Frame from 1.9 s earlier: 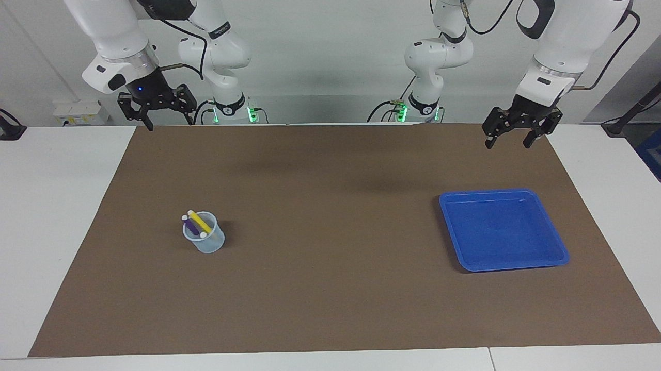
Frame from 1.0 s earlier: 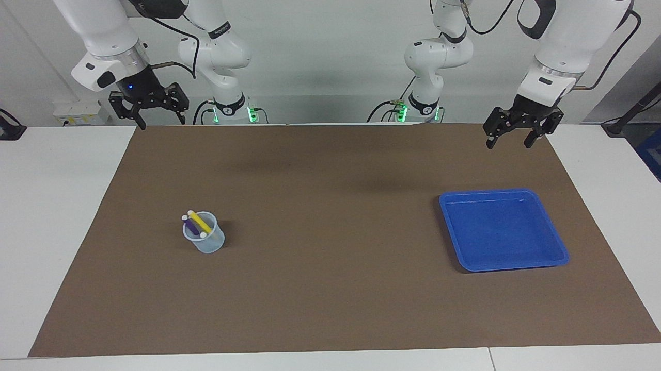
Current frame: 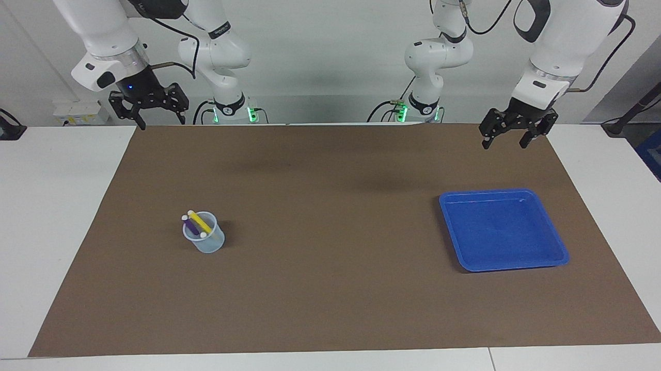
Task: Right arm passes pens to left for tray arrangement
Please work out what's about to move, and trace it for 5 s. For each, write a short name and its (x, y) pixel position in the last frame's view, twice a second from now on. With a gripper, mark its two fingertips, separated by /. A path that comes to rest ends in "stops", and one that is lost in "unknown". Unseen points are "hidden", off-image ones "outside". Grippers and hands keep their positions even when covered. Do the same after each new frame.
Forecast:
robot's right gripper: (146, 127)/(183, 122) (146, 127)/(182, 122) (146, 128)/(183, 123) (147, 132)/(184, 125) (148, 136)/(184, 129) (156, 159)/(190, 152) (163, 208)/(196, 200) (167, 221)/(197, 214) (174, 222)/(192, 218) stops

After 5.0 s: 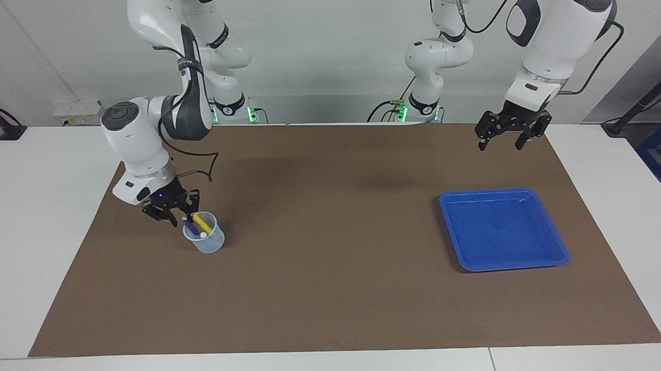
purple pen: (197, 232) (197, 232) (197, 232) (194, 230) (199, 209) (239, 194) (306, 199) (357, 204) (385, 200) (389, 198) (390, 198)
robot's left gripper: (484, 148)/(518, 147) (484, 148)/(518, 147) (484, 148)/(518, 147) (485, 148)/(519, 147) (484, 148)/(518, 147) (483, 147)/(509, 146) (457, 146)/(468, 139) (452, 161)/(449, 148) (432, 185)/(427, 170) (411, 200)/(405, 186) (402, 202)/(396, 189)
robot's right gripper: (177, 225)/(192, 221) (178, 225)/(193, 221) (183, 224)/(190, 223) (181, 222)/(188, 221) (181, 202)/(188, 200) (221, 188)/(227, 187) (298, 192)/(303, 191) (340, 196)/(345, 196) (369, 191)/(373, 192) stops

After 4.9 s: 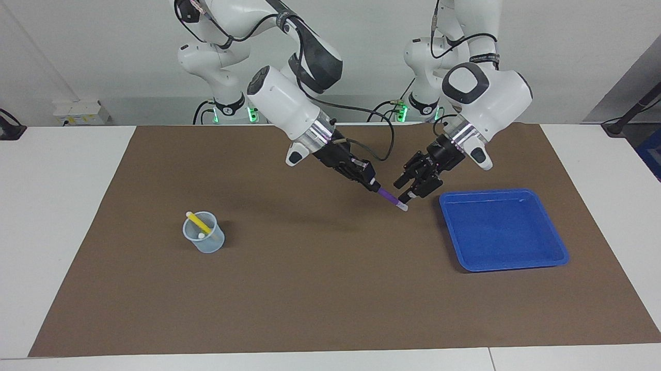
purple pen: (390, 198) (390, 198) (390, 198) (390, 198) (404, 194) (434, 189) (446, 184) (480, 193) (513, 203) (529, 225) (532, 231)
robot's left gripper: (403, 201)/(398, 188) (395, 205)/(390, 194) (390, 203)/(389, 200) (390, 203)/(389, 200) (402, 201)/(401, 198) (435, 194)/(437, 192) (443, 188)/(445, 186) (473, 189)/(478, 188) (509, 201)/(516, 201) (526, 227)/(532, 227) (528, 231)/(534, 230)
robot's right gripper: (373, 189)/(377, 189) (373, 189)/(377, 190) (374, 188)/(378, 189) (373, 188)/(379, 189) (358, 187)/(378, 191) (318, 191)/(342, 194) (263, 188)/(291, 190) (220, 178)/(252, 177) (180, 166)/(215, 163) (168, 187)/(202, 181) (175, 210)/(208, 205)

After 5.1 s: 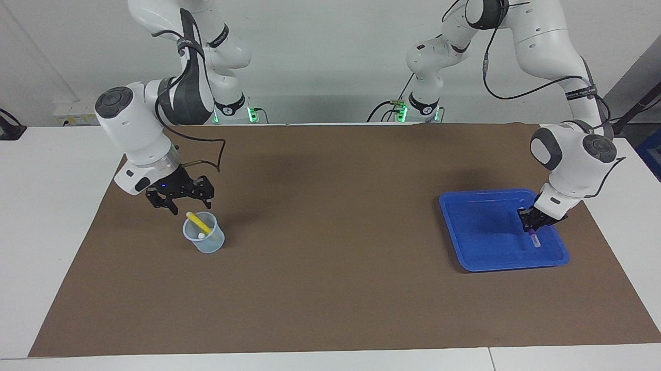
yellow pen: (203, 228) (203, 228) (203, 228) (203, 228) (203, 228) (203, 228) (203, 228) (202, 229) (202, 226) (205, 219) (200, 198)
robot's left gripper: (528, 230)/(534, 230) (530, 230)/(536, 230) (525, 229)/(530, 228) (526, 229)/(531, 228) (526, 229)/(532, 228) (521, 228)/(538, 227) (520, 228)/(540, 227) (523, 228)/(550, 227) (522, 228)/(553, 228) (520, 228)/(551, 228) (500, 219)/(526, 219)
robot's right gripper: (177, 212)/(209, 207) (180, 213)/(204, 208) (172, 216)/(195, 209) (178, 220)/(197, 215) (179, 220)/(198, 215) (183, 221)/(196, 217) (185, 220)/(194, 218) (187, 220)/(193, 218) (190, 219)/(196, 217) (188, 208)/(195, 206) (182, 189)/(189, 186)

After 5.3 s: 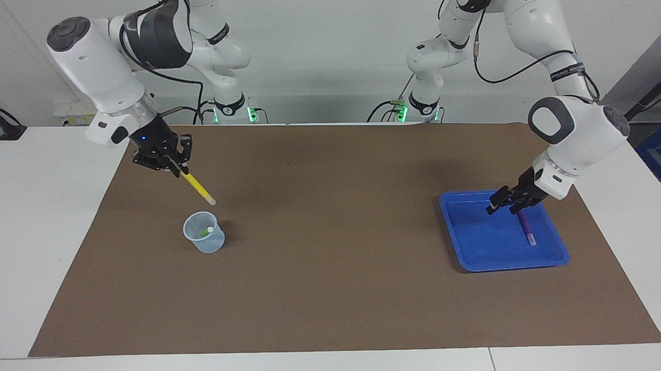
yellow pen: (197, 185) (234, 184) (302, 201) (353, 208) (370, 204) (380, 199) (381, 199) (380, 198) (393, 198) (423, 199) (454, 206)
robot's left gripper: (491, 213)/(512, 212) (475, 203)/(488, 198) (454, 197)/(458, 185) (424, 203)/(425, 187) (405, 212)/(403, 196) (384, 206)/(385, 192) (376, 204)/(377, 194) (376, 201)/(376, 198) (380, 203)/(380, 199) (417, 202)/(419, 199) (448, 207)/(452, 206)
robot's right gripper: (180, 174)/(186, 172) (217, 170)/(224, 168) (286, 184)/(292, 183) (341, 193)/(346, 192) (365, 182)/(370, 182) (365, 182)/(371, 182) (365, 183)/(370, 183) (364, 184)/(370, 184) (357, 186)/(371, 185) (319, 185)/(348, 184) (256, 172)/(288, 167)

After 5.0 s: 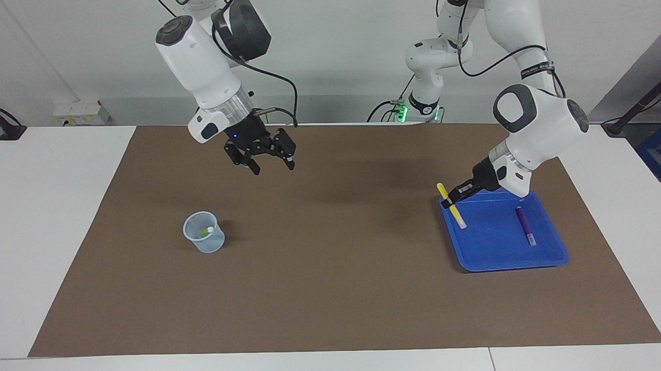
yellow pen: (451, 205) (495, 213) (518, 229) (509, 233) (504, 230) stops
robot's left gripper: (446, 207)/(449, 205) (489, 213)/(494, 212) (513, 229)/(518, 229) (504, 232)/(510, 231) (500, 230)/(505, 230) (500, 230)/(505, 230) (498, 229)/(505, 229) (497, 229)/(506, 229) (493, 228)/(515, 227) (496, 226)/(525, 224) (498, 229)/(528, 227)
robot's right gripper: (260, 173)/(292, 168) (217, 182)/(250, 178) (190, 206)/(223, 199) (203, 218)/(225, 213) (197, 221)/(228, 213) (193, 224)/(217, 219) (203, 237)/(226, 230) (207, 237)/(222, 232) (205, 237)/(219, 232) (207, 236)/(217, 233) (211, 235)/(214, 234)

